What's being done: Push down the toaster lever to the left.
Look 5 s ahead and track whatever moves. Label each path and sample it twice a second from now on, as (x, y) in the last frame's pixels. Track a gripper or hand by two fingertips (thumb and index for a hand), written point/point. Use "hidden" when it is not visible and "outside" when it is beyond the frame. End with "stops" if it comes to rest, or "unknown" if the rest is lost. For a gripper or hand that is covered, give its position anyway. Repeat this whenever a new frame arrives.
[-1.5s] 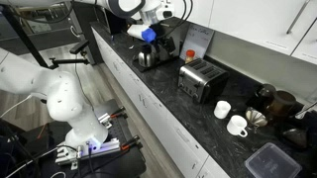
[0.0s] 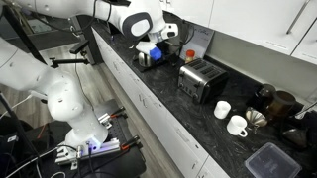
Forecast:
gripper: (175, 67)/(163, 62) (175, 75)/(165, 69) (180, 75)/(169, 70) (185, 76)/(176, 72) (188, 75)/(179, 71) (187, 74)/(179, 70) (187, 75)/(179, 70) (186, 77)/(177, 73) stops

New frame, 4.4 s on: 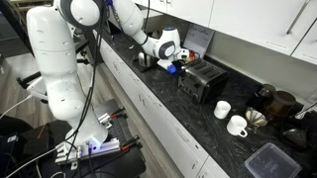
black toaster lever: (182, 75) (182, 75) (182, 75) (182, 75) (182, 77) (182, 81) (182, 82) (182, 83) (182, 78) (182, 75) (182, 75)
human hand: outside outside outside outside (1, 69)/(3, 74) (1, 71)/(9, 74) (1, 73)/(11, 74) (1, 73)/(10, 75) (1, 73)/(9, 72) outside outside
gripper: (183, 80)/(175, 75) (185, 79)/(177, 74) (184, 79)/(179, 77) (184, 79)/(180, 78) (183, 80)/(180, 78) (183, 83)/(180, 81) (183, 86)/(179, 84) (183, 86)/(179, 84) (179, 92)/(175, 88) (176, 98)/(169, 92) (176, 84)/(167, 79)

